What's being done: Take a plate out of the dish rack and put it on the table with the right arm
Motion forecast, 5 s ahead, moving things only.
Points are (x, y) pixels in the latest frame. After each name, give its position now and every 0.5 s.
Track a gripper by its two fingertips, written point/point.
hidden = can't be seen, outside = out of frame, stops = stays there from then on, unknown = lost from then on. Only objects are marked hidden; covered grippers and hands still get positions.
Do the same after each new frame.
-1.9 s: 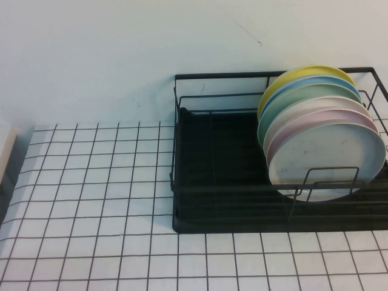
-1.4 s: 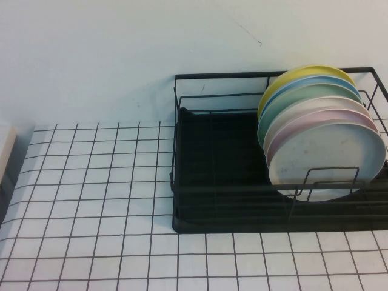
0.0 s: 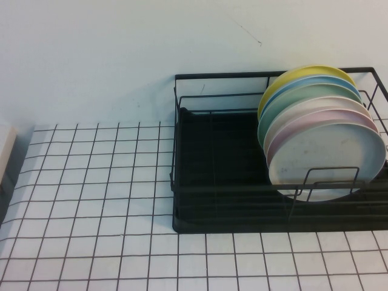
grey plate: (327, 162) (327, 162) (327, 162) (327, 162) (327, 162) (327, 162) (327, 162) (327, 157) (325, 148) (325, 113) (323, 178)
gripper: outside outside outside outside outside outside outside (372, 114)/(367, 136) (365, 106)/(361, 119) (373, 71)/(370, 76) (381, 133)/(378, 135)

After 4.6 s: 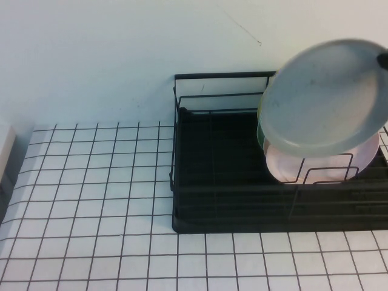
grey plate: (326, 98) (322, 198) (330, 257) (327, 263) (327, 267) (326, 270) stops
gripper: (380, 56)/(376, 59) (382, 152)/(379, 154) (379, 244)/(375, 239) (370, 255)/(366, 247) outside outside outside outside outside outside outside

